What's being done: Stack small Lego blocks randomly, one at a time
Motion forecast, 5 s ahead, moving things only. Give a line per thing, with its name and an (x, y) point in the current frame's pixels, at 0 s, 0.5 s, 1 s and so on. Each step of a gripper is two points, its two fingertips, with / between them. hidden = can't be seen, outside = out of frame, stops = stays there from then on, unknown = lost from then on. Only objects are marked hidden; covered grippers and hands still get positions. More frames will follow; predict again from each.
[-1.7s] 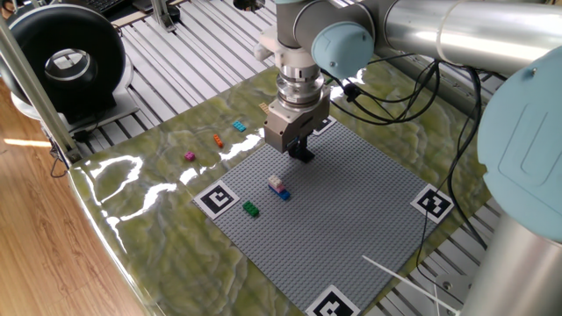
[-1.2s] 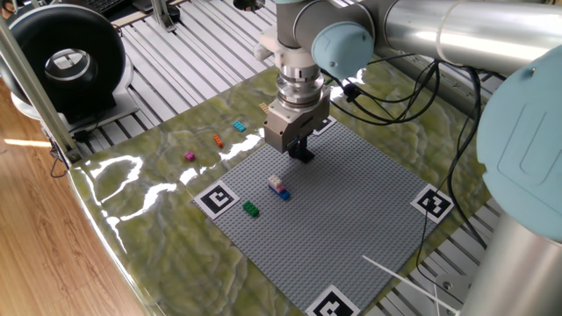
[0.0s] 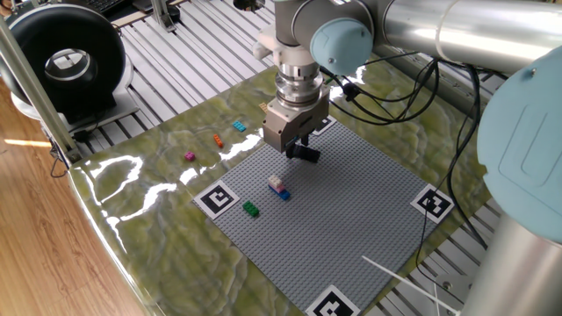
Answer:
robot gripper: (289, 158)/(306, 146) (293, 157)/(310, 146) (298, 160)/(313, 148) (298, 163)/(319, 147) (293, 167)/(321, 146) (295, 167)/(320, 148) stops

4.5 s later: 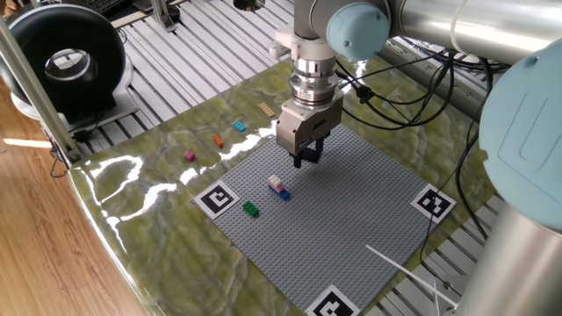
robot gripper: (298, 167)/(320, 151) (298, 168)/(320, 152) (296, 169)/(318, 154) (296, 168)/(318, 153) (295, 167)/(318, 151) (295, 167)/(318, 151) (295, 169)/(317, 154) (295, 170)/(317, 155) (294, 169)/(316, 154) (287, 166)/(311, 151) (276, 166)/(301, 151)

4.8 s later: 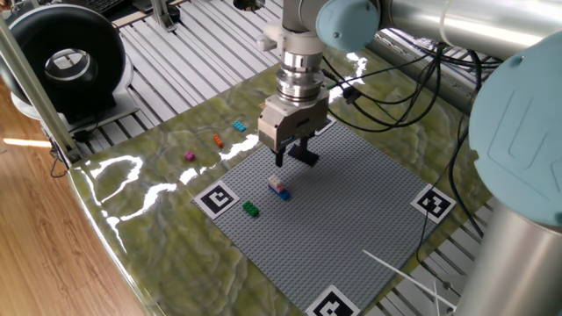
robot gripper: (279, 166)/(304, 150) (272, 167)/(297, 151) (268, 167)/(293, 153) (266, 168)/(292, 154) (264, 168)/(290, 154) (262, 168)/(288, 155) (263, 169)/(289, 155) (266, 167)/(291, 153) (270, 165)/(294, 151) stops

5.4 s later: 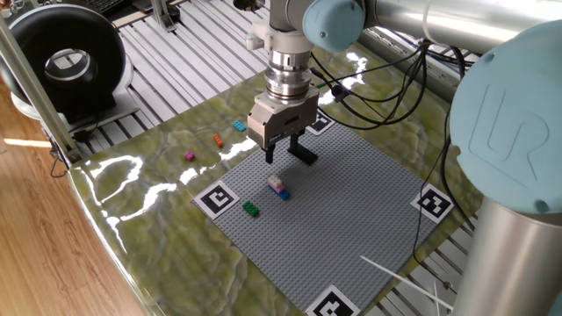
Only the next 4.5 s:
robot gripper: (270, 162)/(294, 148) (268, 161)/(292, 147) (270, 161)/(294, 146) (276, 162)/(299, 147) (285, 163)/(307, 150) (289, 165)/(312, 152) (292, 167)/(315, 154) stops

